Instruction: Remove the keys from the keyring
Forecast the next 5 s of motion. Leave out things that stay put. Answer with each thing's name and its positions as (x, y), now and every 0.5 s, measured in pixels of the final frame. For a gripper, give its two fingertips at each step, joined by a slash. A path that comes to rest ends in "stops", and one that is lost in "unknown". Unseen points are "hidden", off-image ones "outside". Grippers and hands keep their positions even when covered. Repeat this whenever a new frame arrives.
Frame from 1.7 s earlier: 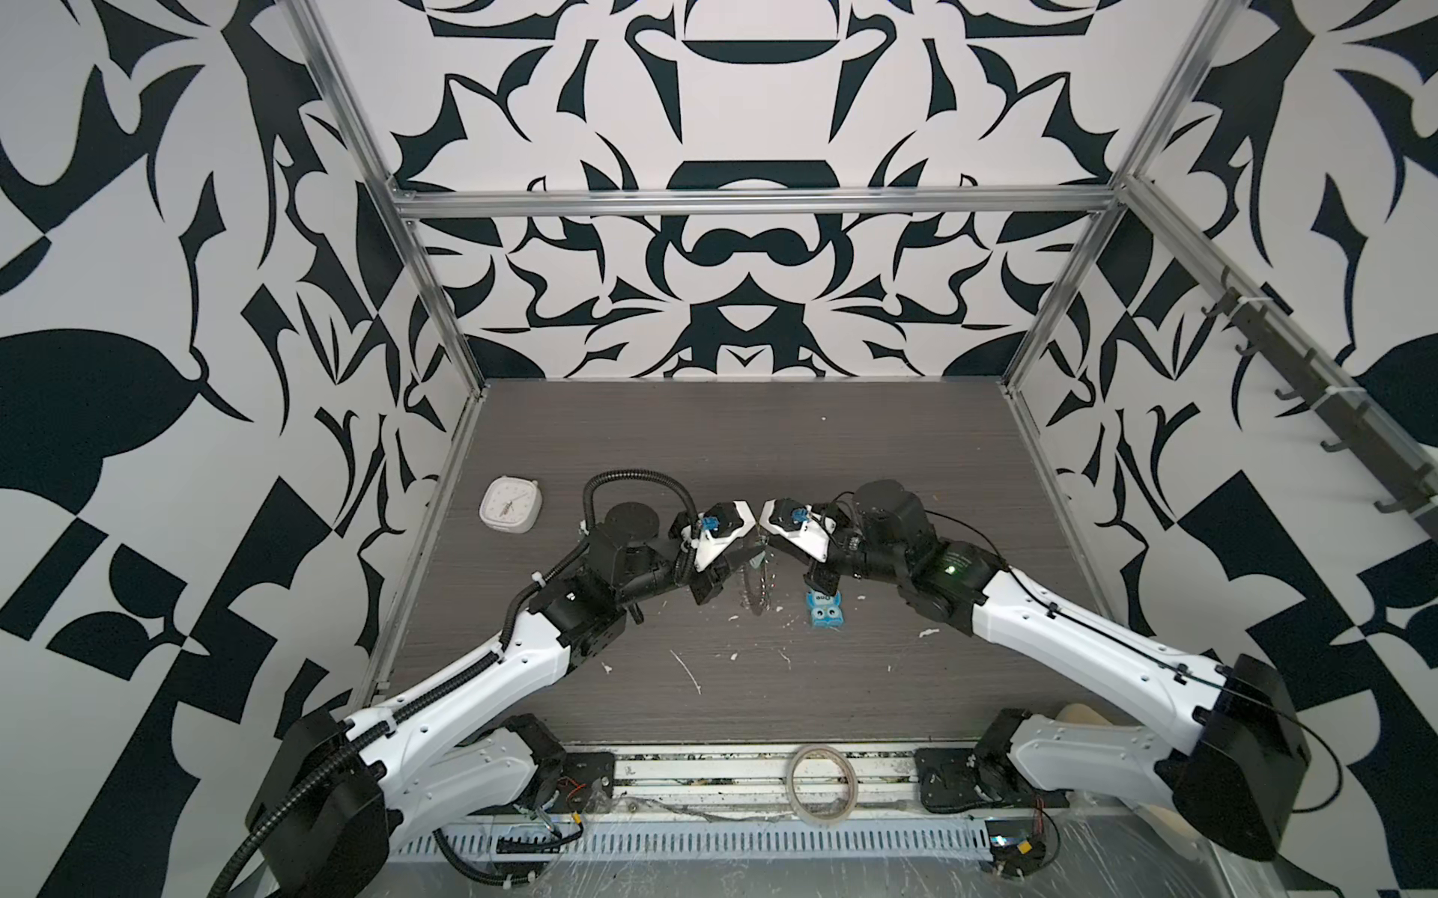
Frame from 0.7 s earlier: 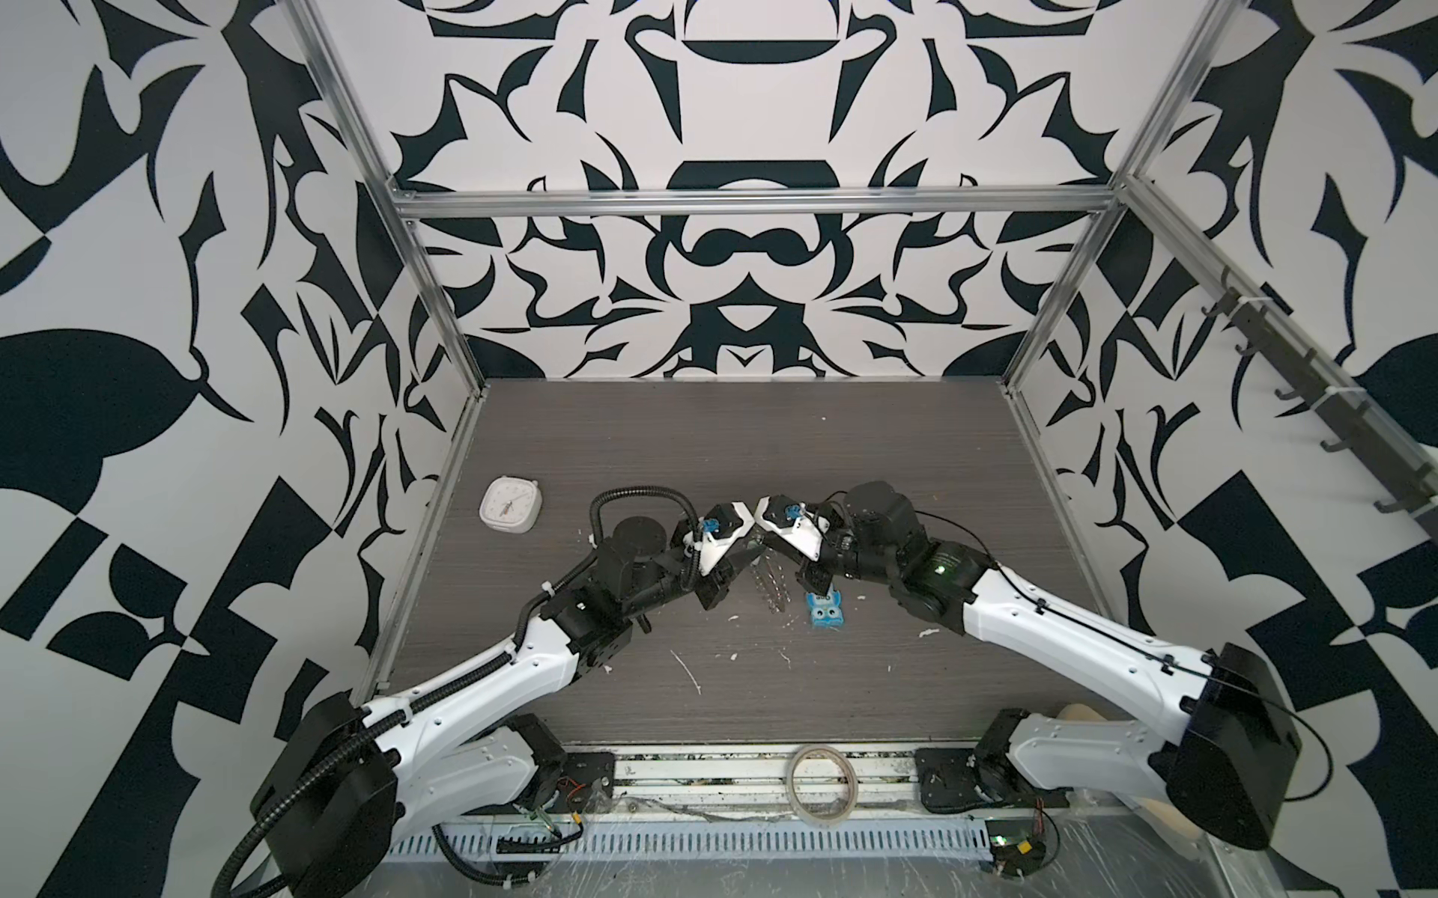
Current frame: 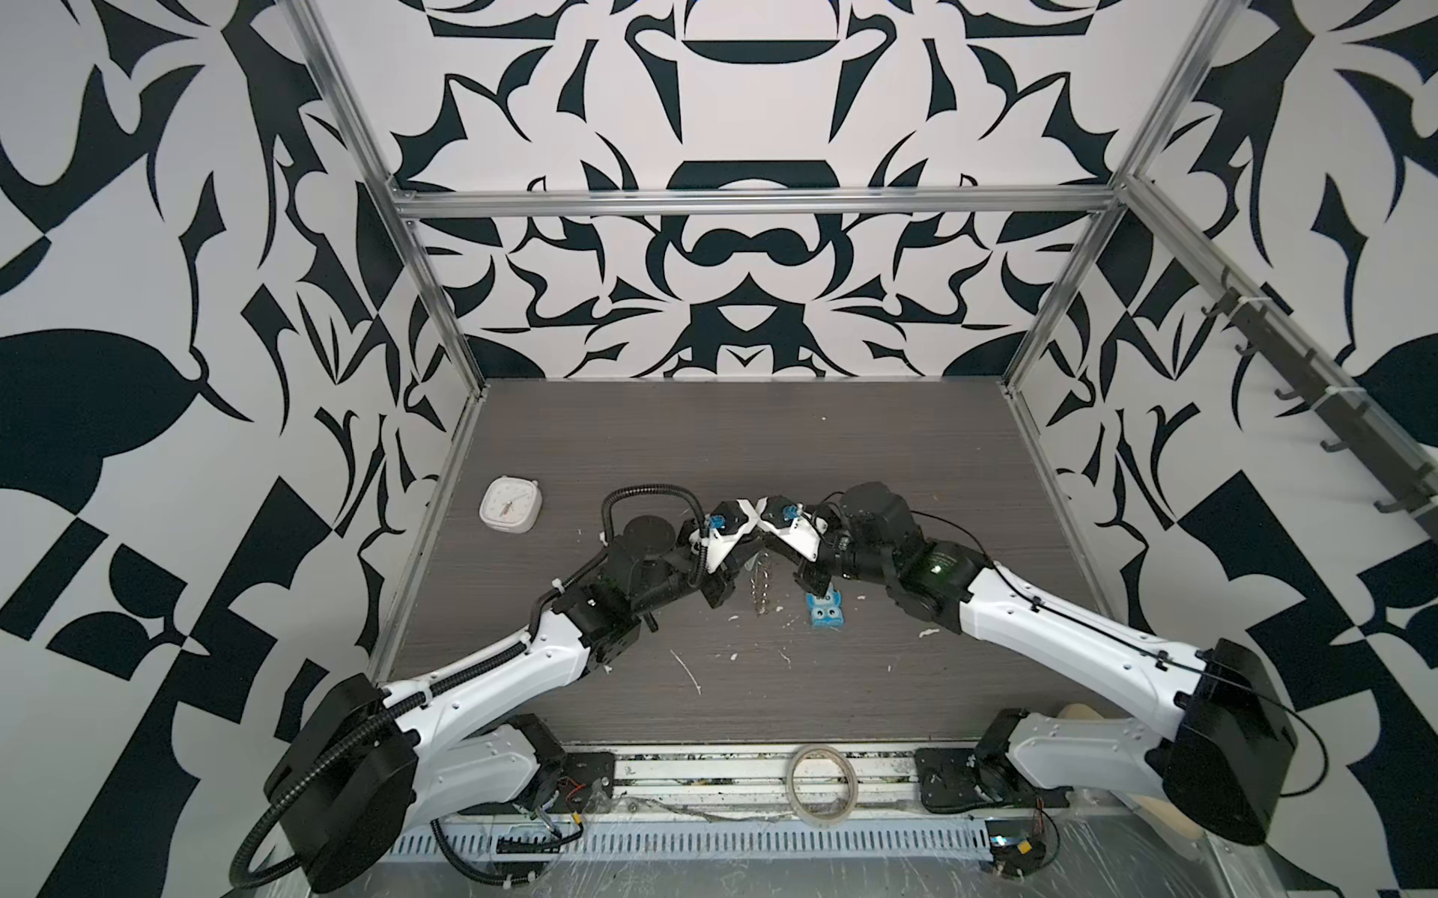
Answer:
large metal keyring with small rings: (759, 584) (761, 579) (758, 582) (751, 587) (744, 585) (743, 583) (738, 578) (736, 573) (737, 560) (741, 546) (743, 531)
robot's left gripper: (761, 533)/(766, 542) (760, 530)/(760, 530) (756, 533)/(756, 533) (753, 534)/(753, 534) (753, 535)/(753, 535) (753, 536)/(753, 536) (752, 535)/(752, 535) (742, 529)/(742, 529) (735, 517)/(735, 517) (739, 506)/(739, 506) (739, 488)/(739, 488)
robot's right gripper: (763, 542)/(763, 542) (762, 539)/(762, 539) (754, 544)/(760, 528) (755, 544)/(760, 531) (753, 553)/(757, 541) (749, 552)/(752, 543) (745, 549)/(746, 545) (750, 540)/(750, 540) (751, 527)/(751, 527) (753, 516)/(753, 516) (751, 501)/(751, 501)

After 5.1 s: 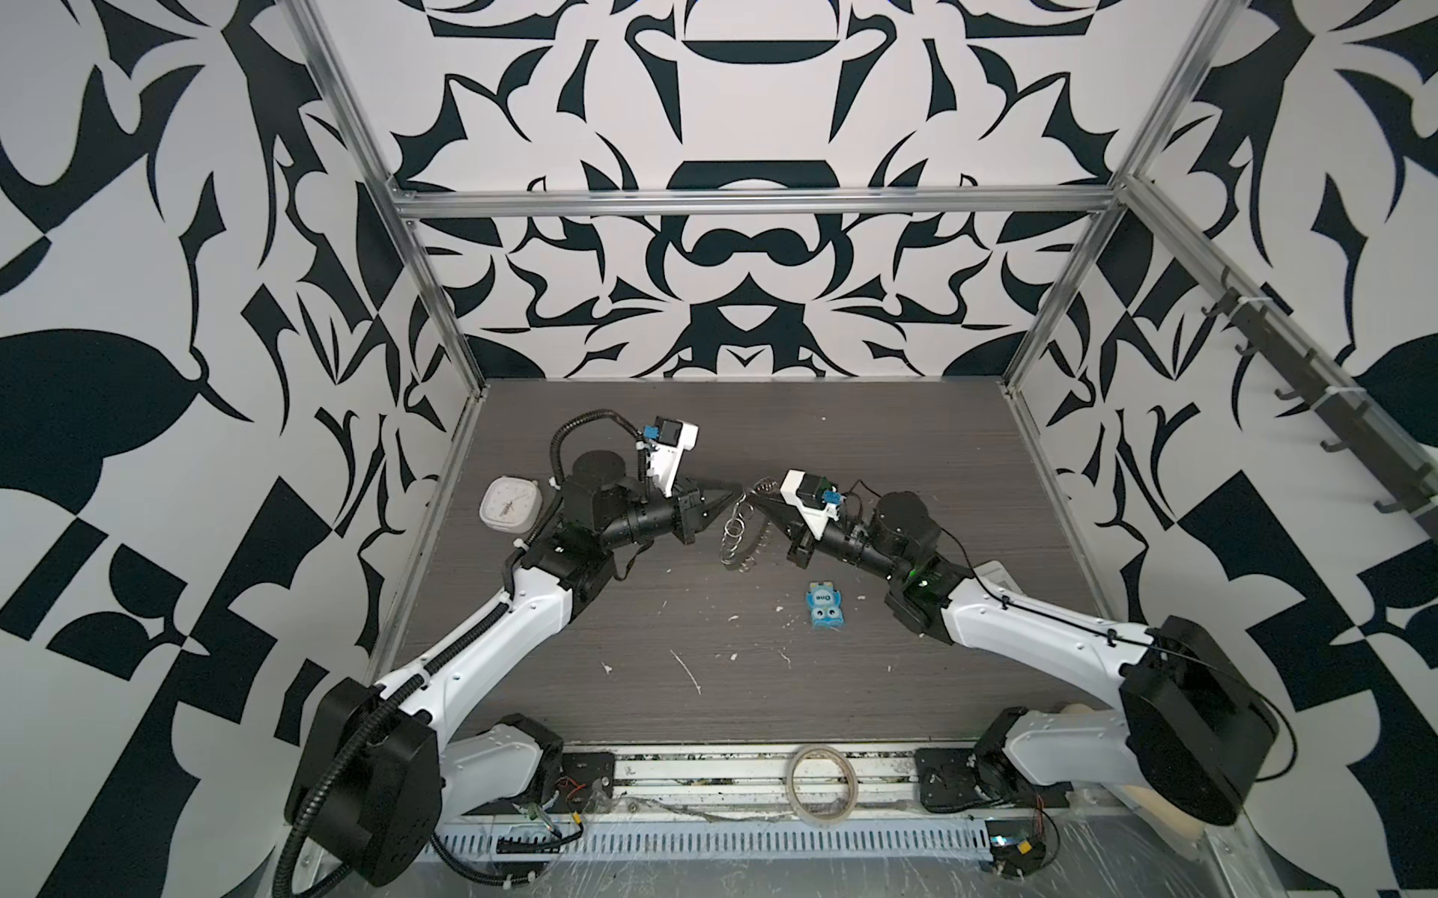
large metal keyring with small rings: (744, 528) (739, 496) (732, 447) (711, 381) (690, 314) (686, 363) (707, 360) (718, 397) (717, 441) (698, 465) (719, 510)
key with mint green tag: hidden hidden hidden hidden (719, 346) (715, 348) (719, 339) (734, 356) (724, 386) (723, 411) (706, 415)
robot's left gripper: (739, 486)/(739, 486) (749, 460)/(749, 460) (742, 416)/(742, 416) (740, 348)/(740, 348) (726, 317)/(726, 317) (714, 312)/(714, 312) (721, 332)/(721, 332) (730, 362)/(730, 362) (737, 377)/(737, 377) (739, 398)/(739, 398) (715, 394)/(715, 394)
robot's right gripper: (749, 498)/(749, 498) (753, 468)/(753, 468) (745, 420)/(745, 420) (747, 349)/(747, 349) (724, 306)/(724, 306) (721, 318)/(721, 318) (722, 339)/(722, 339) (732, 371)/(732, 371) (712, 409)/(715, 404) (716, 436)/(716, 436) (735, 472)/(735, 472)

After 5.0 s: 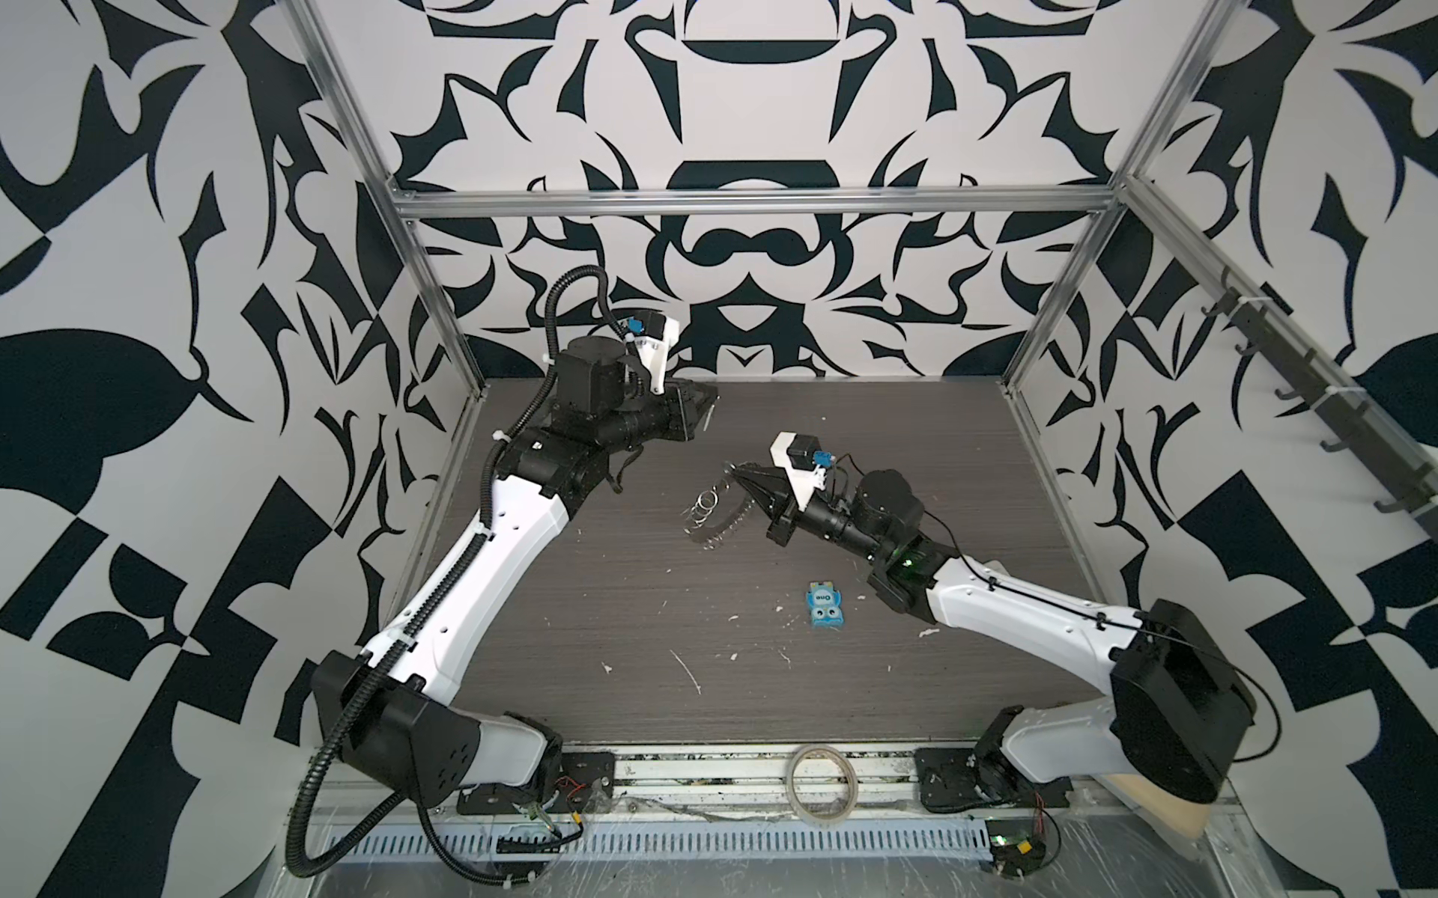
large metal keyring with small rings: (719, 510) (768, 546) (825, 546) (848, 525) (854, 525) (856, 521) (867, 540) (876, 541) (856, 522) (843, 510) (843, 510)
key with mint green tag: (705, 415) (690, 516) (708, 566) (688, 553) (688, 545) stops
robot's left gripper: (715, 394)/(715, 394) (699, 495)/(699, 495) (718, 542)/(718, 542) (694, 530)/(694, 530) (693, 528)/(693, 528) (683, 489)/(716, 495) (634, 489)/(673, 490) (627, 496)/(669, 496) (575, 484)/(631, 477) (523, 485)/(584, 482) (526, 526)/(583, 523)
robot's right gripper: (735, 472)/(735, 472) (778, 513)/(778, 513) (838, 506)/(838, 506) (873, 497)/(873, 497) (884, 498)/(884, 498) (881, 497)/(881, 497) (888, 508)/(888, 508) (850, 507)/(850, 507) (826, 481)/(872, 464) (923, 529)/(982, 531) (907, 532)/(963, 532)

